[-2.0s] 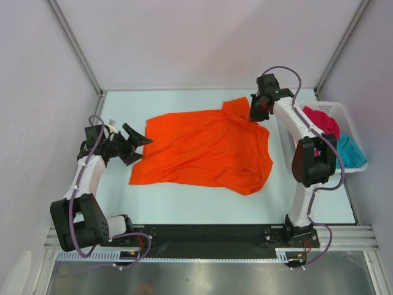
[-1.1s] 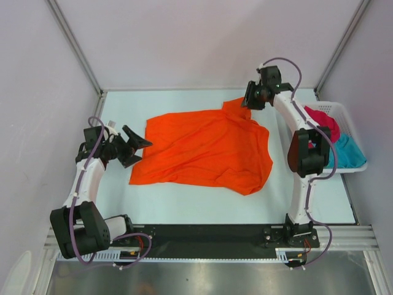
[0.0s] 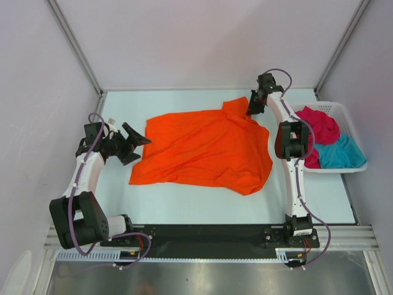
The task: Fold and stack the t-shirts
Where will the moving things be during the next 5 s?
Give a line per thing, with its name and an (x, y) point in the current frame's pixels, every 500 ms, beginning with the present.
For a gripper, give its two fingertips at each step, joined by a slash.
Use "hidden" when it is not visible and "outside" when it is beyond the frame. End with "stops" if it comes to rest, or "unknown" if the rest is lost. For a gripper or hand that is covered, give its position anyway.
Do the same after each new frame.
orange t-shirt: (209, 149) (209, 149) (209, 149) (209, 149) (209, 149) (210, 148) (214, 145) (218, 143) stops
robot's left gripper: (140, 155)/(150, 141) (140, 156)/(150, 142) (140, 156)/(150, 143) (140, 156)/(150, 142) (140, 156)/(150, 142) (140, 155)/(150, 141) (139, 155)/(150, 141) (138, 155)/(149, 141) (136, 154)/(147, 141) (137, 162)/(148, 148) (139, 164)/(148, 149)
robot's right gripper: (248, 114)/(248, 114) (256, 110)/(256, 110) (268, 98)/(268, 98) (254, 100)/(258, 102) (248, 109)/(252, 110) (250, 108)/(250, 108) (265, 105)/(265, 105) (264, 88)/(270, 89) (249, 117)/(249, 117) (225, 154)/(235, 154) (230, 163)/(242, 163)

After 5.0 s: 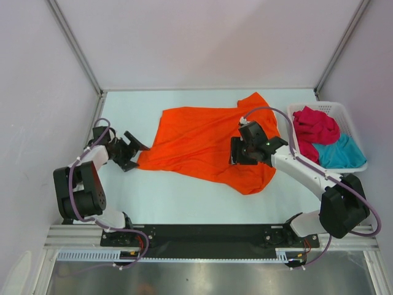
robot's left gripper: (139, 164)/(149, 149) (142, 165)/(149, 152) (146, 158)/(146, 158) (143, 160)/(145, 157) (143, 161)/(145, 157) (143, 159)/(143, 159) (134, 161)/(138, 154) (139, 163)/(139, 163) stops
robot's right gripper: (230, 162)/(241, 162) (231, 170)/(242, 171) (224, 178)/(234, 178) (223, 177)/(233, 177) (224, 175)/(234, 174) (225, 177)/(235, 176) (225, 177)/(235, 175) stops

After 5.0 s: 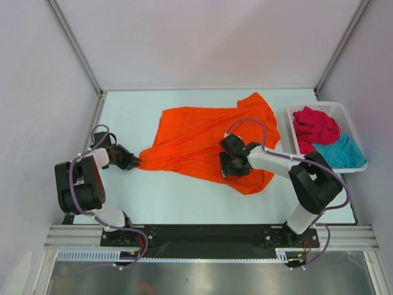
robot's left gripper: (139, 164)/(141, 161) (140, 161)/(140, 161) (135, 150)/(135, 150) (136, 150)/(136, 150) (135, 150)/(135, 150) (135, 150)/(135, 150) (132, 148)/(132, 148) (128, 143)/(128, 143) (130, 137)/(130, 137) (136, 134)/(136, 134) (158, 157)/(158, 156)
robot's right gripper: (226, 176)/(238, 174) (230, 173)/(242, 172) (243, 167)/(259, 167) (245, 177)/(262, 177) (247, 179)/(254, 179) (249, 178)/(249, 178) (256, 166)/(256, 166) (273, 155)/(273, 155) (271, 147)/(271, 147) (269, 140)/(269, 140) (264, 140)/(264, 140)

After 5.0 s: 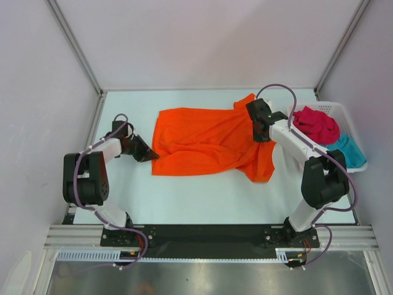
robot's left gripper: (158, 157)/(158, 156) (154, 159)/(158, 154) (157, 161)/(160, 158) (157, 158)/(157, 158) (151, 148)/(151, 148) (137, 148)/(137, 148) (137, 155)/(137, 155) (140, 153)/(140, 153) (141, 144)/(141, 144) (147, 144)/(147, 143) (142, 146)/(149, 136)
robot's right gripper: (264, 140)/(264, 140) (264, 141)/(264, 141) (264, 141)/(264, 141) (265, 141)/(265, 141) (270, 143)/(270, 143) (273, 158)/(273, 158) (269, 160)/(269, 160) (263, 147)/(263, 147) (262, 147)/(262, 147) (264, 145)/(268, 146) (262, 142)/(272, 143)

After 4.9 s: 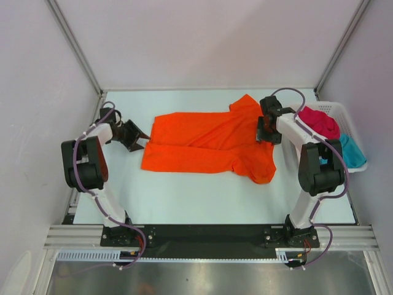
robot's left gripper: (144, 147)/(150, 138) (138, 149)/(146, 139) (140, 158)/(148, 148) (144, 157)/(150, 149) (144, 157)/(150, 149) (145, 156)/(151, 149) (144, 156)/(149, 148) (140, 139)/(146, 130) (137, 128)/(149, 118) (137, 119)/(152, 113) (127, 123)/(143, 117)
robot's right gripper: (261, 143)/(272, 144) (258, 154)/(270, 155) (255, 172)/(266, 173) (253, 176)/(264, 177) (259, 177)/(259, 177) (269, 175)/(269, 175) (266, 178)/(271, 179) (257, 141)/(268, 143) (257, 106)/(268, 108) (260, 102)/(268, 105) (253, 103)/(259, 107)

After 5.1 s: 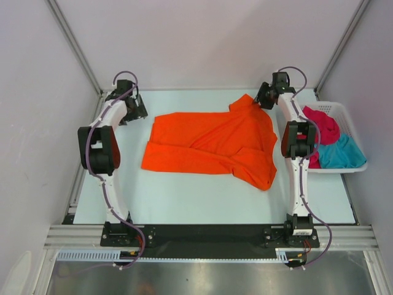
robot's left gripper: (127, 124)/(143, 118) (127, 122)/(143, 115) (129, 120)/(144, 113) (136, 123)/(150, 115) (144, 123)/(155, 117) (149, 117)/(159, 111) (164, 117)/(168, 114) (153, 118)/(162, 113) (148, 120)/(157, 114) (143, 122)/(152, 117) (146, 121)/(153, 117)
robot's right gripper: (253, 103)/(259, 107) (256, 102)/(262, 105) (254, 97)/(259, 101) (243, 99)/(248, 102) (241, 103)/(241, 103) (244, 105)/(244, 105) stops

